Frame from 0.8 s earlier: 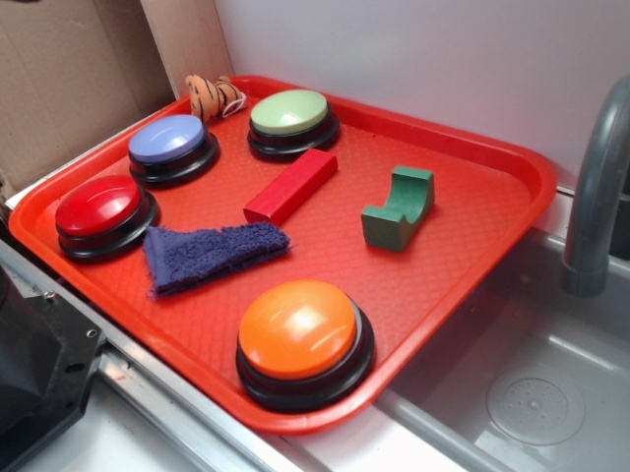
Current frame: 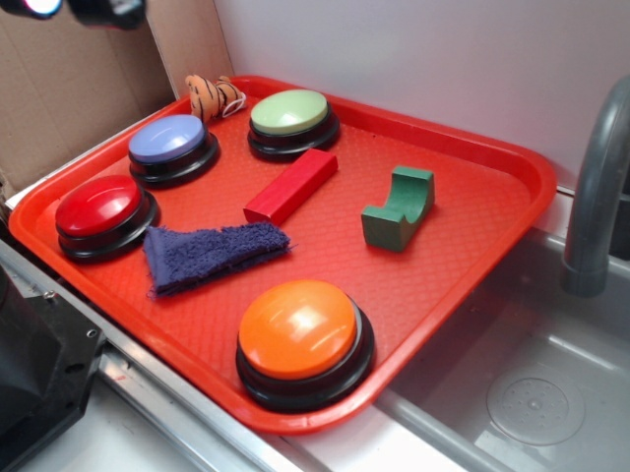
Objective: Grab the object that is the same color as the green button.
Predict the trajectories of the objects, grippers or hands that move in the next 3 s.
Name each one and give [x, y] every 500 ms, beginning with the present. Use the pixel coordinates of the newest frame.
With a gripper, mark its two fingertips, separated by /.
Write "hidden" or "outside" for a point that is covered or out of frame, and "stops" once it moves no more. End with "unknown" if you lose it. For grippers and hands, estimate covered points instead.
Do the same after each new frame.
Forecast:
green arch block: [398, 209] [398, 209] [398, 209] [399, 209] [402, 208] [369, 163] [286, 65]
robot's right gripper: [59, 25]/[123, 32] [226, 107]/[311, 108] [331, 194]/[414, 199] [374, 240]/[454, 247] [390, 241]/[454, 245] [363, 219]/[422, 234] [269, 83]/[325, 92]

